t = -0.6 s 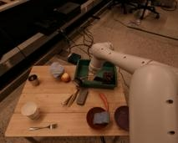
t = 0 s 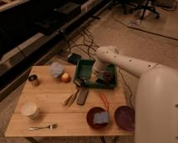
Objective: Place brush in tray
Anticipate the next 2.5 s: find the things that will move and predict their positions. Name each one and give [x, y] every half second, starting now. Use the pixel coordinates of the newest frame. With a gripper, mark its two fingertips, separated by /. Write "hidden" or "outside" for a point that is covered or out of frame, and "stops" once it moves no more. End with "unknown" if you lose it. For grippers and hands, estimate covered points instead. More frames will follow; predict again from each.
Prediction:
robot's right gripper: [91, 78]/[91, 77] [92, 79]/[92, 78] [92, 79]/[93, 78] [91, 77]/[91, 76] [91, 77]/[92, 74] [90, 80]/[93, 72]

